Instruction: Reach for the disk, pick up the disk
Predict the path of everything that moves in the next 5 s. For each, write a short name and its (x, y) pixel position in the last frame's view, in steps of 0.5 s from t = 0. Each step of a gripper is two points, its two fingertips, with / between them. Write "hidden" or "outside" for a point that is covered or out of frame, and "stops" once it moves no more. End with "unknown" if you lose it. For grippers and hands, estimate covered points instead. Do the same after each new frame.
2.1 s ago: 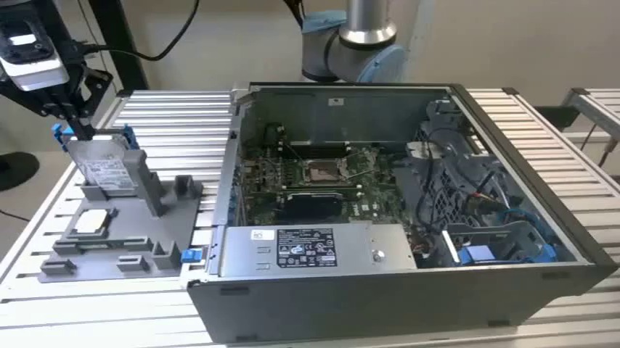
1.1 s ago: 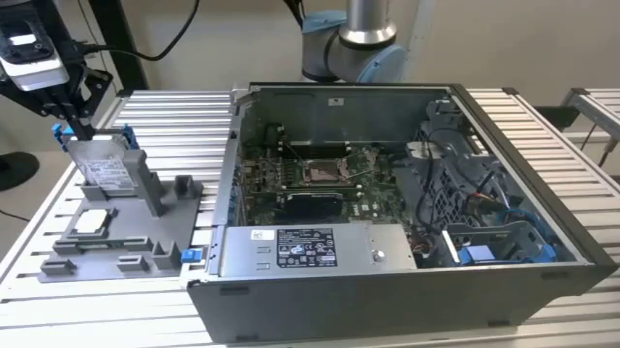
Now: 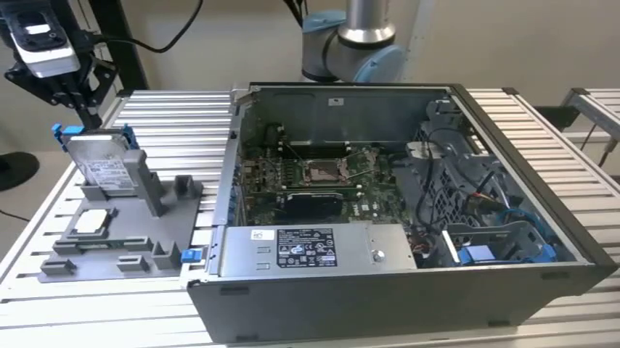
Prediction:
black robot gripper: (90, 129)/(98, 128) (84, 125)/(92, 124) (78, 122)/(86, 121) (73, 119)/(81, 118) (71, 118)/(78, 117) (68, 118)/(76, 117) (66, 117)/(74, 117) stops

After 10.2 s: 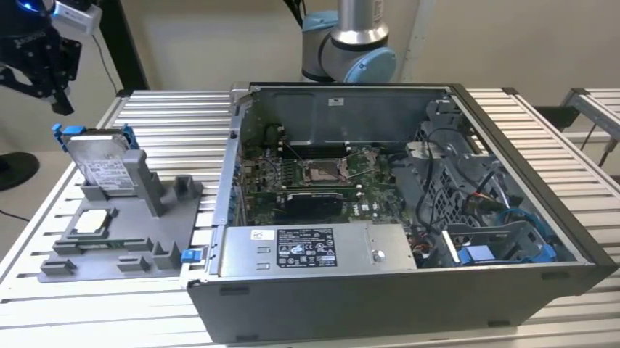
black robot gripper: (64, 115)/(69, 112) (64, 115)/(68, 112) (63, 115)/(67, 112) (63, 115)/(67, 112) (62, 116)/(68, 111) (59, 118)/(70, 109) (54, 122)/(73, 106) (53, 127)/(76, 106) (55, 133)/(79, 110) (59, 138)/(81, 115) (62, 143)/(83, 120)

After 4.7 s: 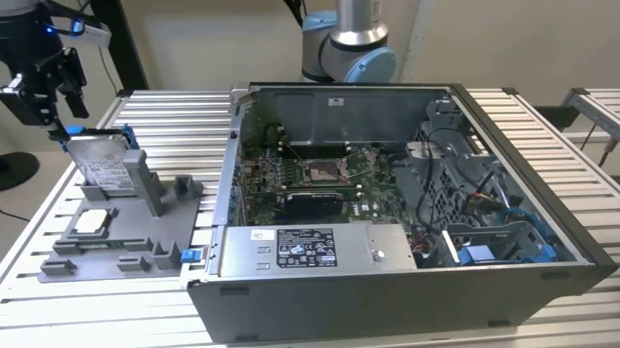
black robot gripper: (60, 140)/(81, 117) (63, 145)/(84, 122) (66, 149)/(87, 126) (70, 153)/(89, 131) (73, 158)/(92, 135) (76, 162)/(95, 140) (79, 166)/(98, 144) (83, 169)/(100, 147) (85, 172)/(103, 150) stops

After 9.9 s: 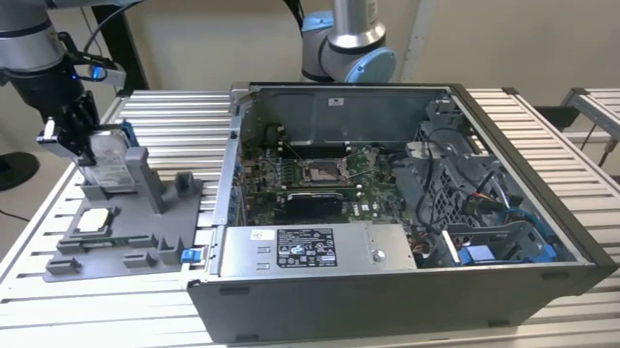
hard disk in blue caddy: (104, 156) (103, 154) (102, 151) (102, 149) (101, 147) (100, 144) (100, 142) (99, 140) (97, 137) stops
black robot gripper: (87, 165)/(97, 153) (86, 163)/(95, 151) (84, 161)/(94, 148) (82, 158)/(93, 145) (81, 155)/(92, 142) (80, 152)/(90, 140) (78, 150)/(89, 137) (76, 147)/(87, 135) (75, 145)/(86, 132) (73, 142)/(84, 130) (72, 140)/(82, 128)

